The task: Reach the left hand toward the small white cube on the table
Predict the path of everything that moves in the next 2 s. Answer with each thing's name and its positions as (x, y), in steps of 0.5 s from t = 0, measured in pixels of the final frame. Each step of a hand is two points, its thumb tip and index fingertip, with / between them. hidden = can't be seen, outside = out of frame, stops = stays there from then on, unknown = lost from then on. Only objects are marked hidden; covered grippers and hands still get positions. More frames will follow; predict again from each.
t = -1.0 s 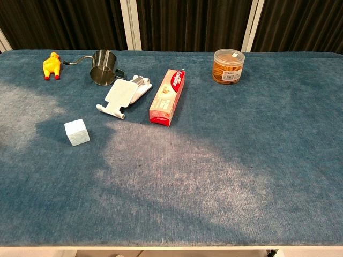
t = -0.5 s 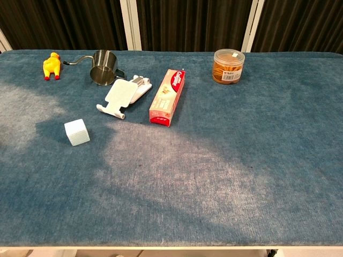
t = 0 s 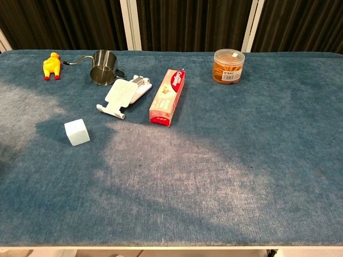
left robot hand: outside (19, 144)/(47, 105) (58, 149)/(86, 118) (70, 141)/(97, 114) (66, 139)/(86, 121)

